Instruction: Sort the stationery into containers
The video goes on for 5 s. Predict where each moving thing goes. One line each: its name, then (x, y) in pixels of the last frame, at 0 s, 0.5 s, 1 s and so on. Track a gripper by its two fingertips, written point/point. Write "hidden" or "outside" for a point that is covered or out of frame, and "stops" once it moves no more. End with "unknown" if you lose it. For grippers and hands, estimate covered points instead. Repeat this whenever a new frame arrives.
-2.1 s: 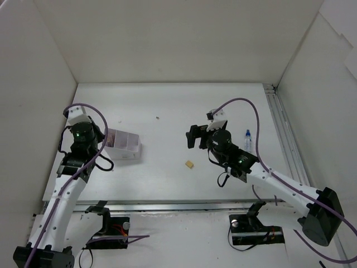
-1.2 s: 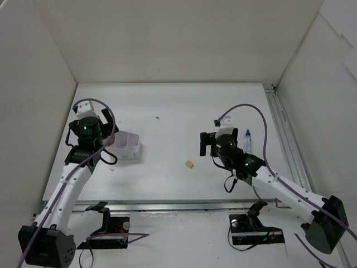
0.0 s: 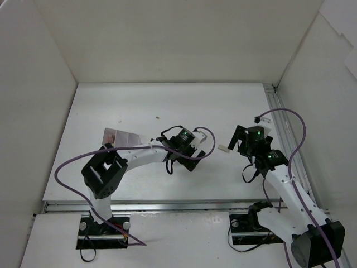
long white eraser: (224, 149) (224, 149) (224, 149) (224, 149) (224, 149) (224, 149) (224, 149) (224, 149) (224, 149) (225, 149) (213, 145)
robot's left gripper: (183, 156)/(196, 167) (189, 161)/(198, 171) (191, 165)/(194, 168) (175, 146)/(178, 147) (121, 135)/(126, 133) (119, 140)/(123, 136) (116, 143)/(132, 132) (132, 138)/(152, 136) (134, 140)/(154, 141) (133, 139)/(153, 139) (127, 138)/(149, 137)
robot's right gripper: (232, 143)/(251, 150) (235, 144)/(254, 152) (237, 144)/(255, 152) (236, 145)/(255, 152) (236, 146)/(255, 154) (236, 147)/(255, 154) (233, 149)/(252, 155) (218, 149)/(236, 148) (217, 149)/(234, 145) (223, 149)/(229, 148) (221, 149)/(223, 149)

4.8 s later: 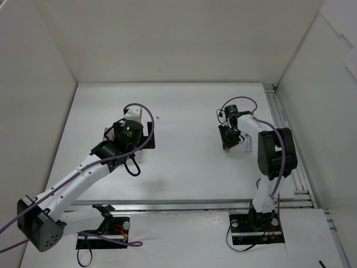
long white eraser: (226, 149) (194, 141) (175, 145) (173, 146) hidden hidden (162, 147) hidden (124, 142) (123, 143) hidden
robot's left gripper: (131, 138)/(152, 138) (119, 144)/(140, 141) (146, 144)/(163, 145) (158, 149)/(170, 151) (154, 144)/(166, 146) (167, 147)/(170, 148) (165, 144)/(165, 144) (121, 134)/(122, 134) (118, 136)/(119, 135) (111, 134)/(131, 129) (126, 134)/(145, 133)
robot's right gripper: (224, 149)/(226, 148) (196, 142)/(198, 141) (174, 148)/(175, 146) (172, 150)/(173, 148) (172, 151)/(173, 149) (170, 153)/(171, 151) (167, 152)/(178, 136) (191, 138)/(210, 131) (204, 136)/(224, 131) (226, 131)/(246, 134) (237, 144)/(254, 150)

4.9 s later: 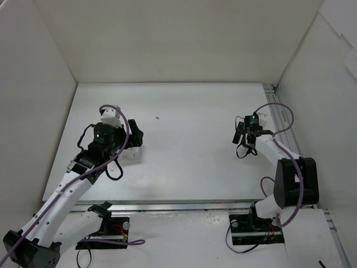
clear bottle with blue cap: hidden hidden (211, 137) (189, 139) (180, 142) (174, 141) hidden hidden hidden hidden (133, 143)
robot's left gripper: (122, 134)/(142, 132) (138, 137)/(156, 138) (153, 135)/(170, 138) (166, 136)/(182, 140) (175, 134)/(183, 137) (176, 134)/(180, 135) (132, 127)/(137, 126) (127, 135)/(131, 134) (123, 136)/(136, 133) (106, 133)/(127, 126) (94, 147)/(114, 140)
robot's right gripper: (239, 142)/(256, 148) (244, 145)/(248, 146) (211, 142)/(214, 141) (189, 152)/(191, 149) (183, 148)/(186, 145) (176, 151)/(189, 138) (193, 142)/(212, 134) (206, 139)/(226, 135) (206, 141)/(227, 137) (211, 141)/(231, 139) (217, 142)/(239, 141)

